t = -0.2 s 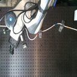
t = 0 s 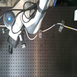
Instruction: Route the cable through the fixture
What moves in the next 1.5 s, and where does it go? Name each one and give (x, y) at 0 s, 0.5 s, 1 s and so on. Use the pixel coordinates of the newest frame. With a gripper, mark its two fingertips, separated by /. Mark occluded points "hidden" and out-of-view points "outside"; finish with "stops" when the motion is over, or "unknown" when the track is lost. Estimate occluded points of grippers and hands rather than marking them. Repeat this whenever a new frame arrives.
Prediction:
white cable with colored bands: (37, 36) (36, 34) (36, 33) (36, 32)
robot gripper: (22, 27)/(22, 25) (19, 26)/(18, 24) (17, 26)/(16, 24) (16, 26)/(15, 24)

